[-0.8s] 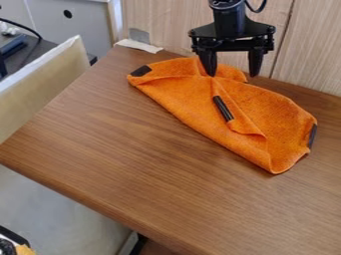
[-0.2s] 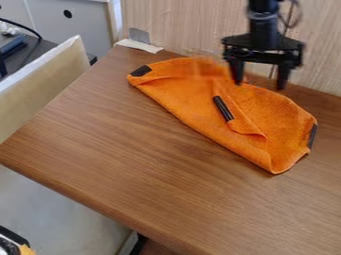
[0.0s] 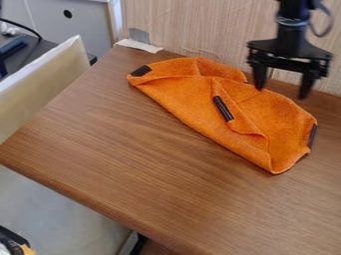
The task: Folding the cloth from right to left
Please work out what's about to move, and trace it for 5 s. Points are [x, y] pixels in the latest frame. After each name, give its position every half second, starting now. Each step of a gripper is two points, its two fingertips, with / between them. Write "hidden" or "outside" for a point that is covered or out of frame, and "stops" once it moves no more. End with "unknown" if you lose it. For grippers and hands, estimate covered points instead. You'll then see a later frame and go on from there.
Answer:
orange cloth: [232, 109] [232, 109] [232, 109] [232, 109] [235, 109] [232, 108] [224, 101] [208, 92] [190, 83] [185, 83] [181, 84]
black robot gripper: [259, 90]/[302, 98] [289, 116]/[326, 128] [302, 133]/[339, 149] [300, 141]/[324, 151] [306, 143]/[314, 146] [301, 135]/[309, 138] [287, 110]/[294, 113] [231, 82]/[238, 84] [182, 68]/[189, 69] [170, 77]/[187, 76] [157, 85]/[184, 83]

